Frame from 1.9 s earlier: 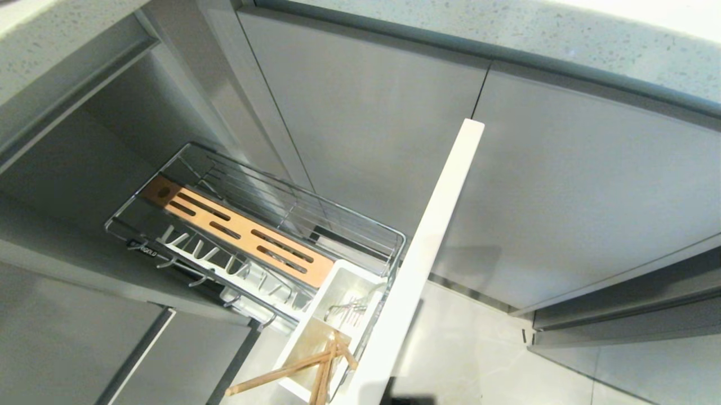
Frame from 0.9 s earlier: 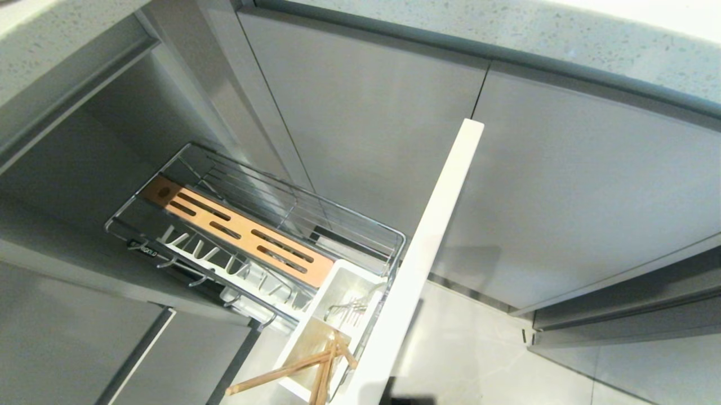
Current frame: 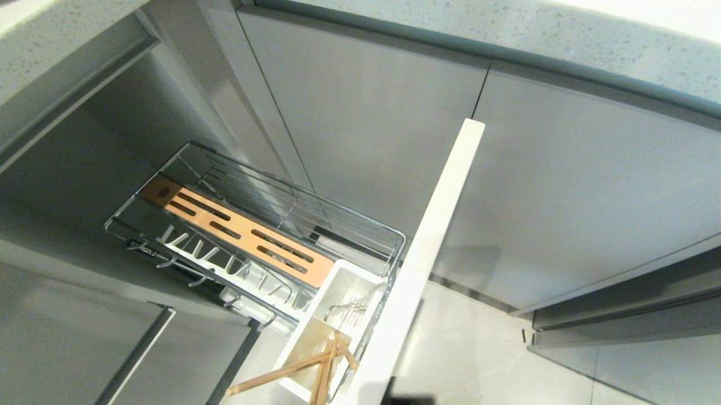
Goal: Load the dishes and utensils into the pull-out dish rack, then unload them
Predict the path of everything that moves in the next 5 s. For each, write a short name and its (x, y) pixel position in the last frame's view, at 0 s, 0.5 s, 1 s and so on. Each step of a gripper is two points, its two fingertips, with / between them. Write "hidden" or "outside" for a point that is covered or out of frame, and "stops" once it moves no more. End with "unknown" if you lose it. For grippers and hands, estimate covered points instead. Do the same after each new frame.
metal ladle spoon: hidden hidden (74, 4) (110, 99) (145, 188) (181, 243) (223, 296) (273, 305) (308, 305) (327, 305) (339, 307)
robot's left gripper: outside outside outside (1, 75)/(0, 73) (105, 192)/(105, 191) (177, 253)/(178, 253) (230, 299)/(231, 299) (279, 308)/(280, 307) (306, 308)/(307, 308) (329, 307)/(330, 307) (341, 309)/(342, 309)

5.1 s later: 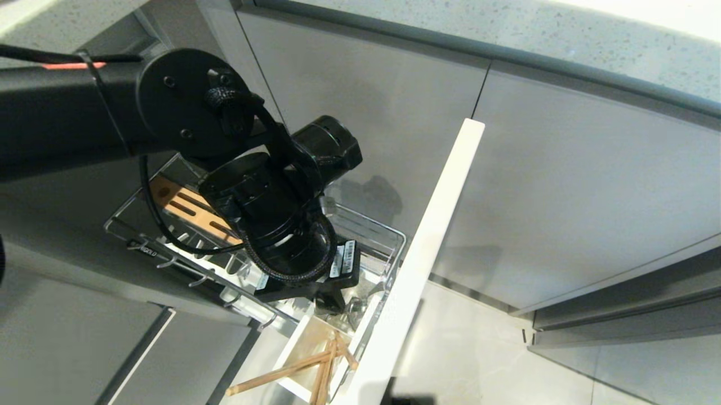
robot's left gripper: (342, 311)/(343, 311) (342, 312)/(343, 312) (319, 310)/(361, 304) (292, 290)/(352, 280) (267, 235)/(269, 235) (125, 97)/(126, 96) outside outside outside outside outside

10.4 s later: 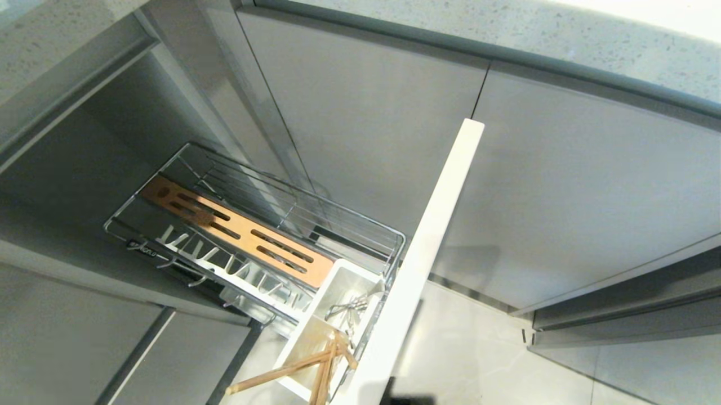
white bowl: hidden hidden hidden hidden (187, 47) (231, 118) (286, 207) (286, 200) (290, 186) (294, 190) (297, 194)
robot's left gripper: outside outside outside outside outside (245, 44)/(246, 40) (293, 154)/(293, 151) (283, 153)/(283, 151) (283, 140)/(282, 137) (287, 146)/(287, 144) (288, 153)/(287, 151)

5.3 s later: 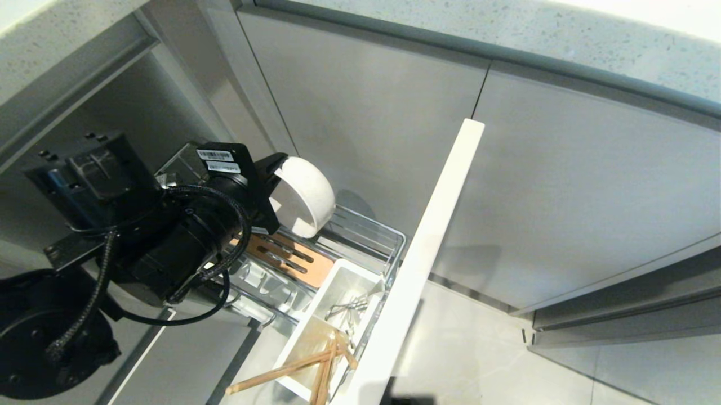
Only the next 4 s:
white bowl: (300, 197) (308, 208) (312, 213) (317, 216) (321, 219) stops
robot's left gripper: (289, 157)/(288, 155) (299, 173)/(298, 172) (304, 187)/(302, 177) (304, 227)/(301, 183) (284, 228)/(276, 163) (258, 256)/(267, 207) (221, 174)/(221, 173) (161, 50)/(162, 49) outside

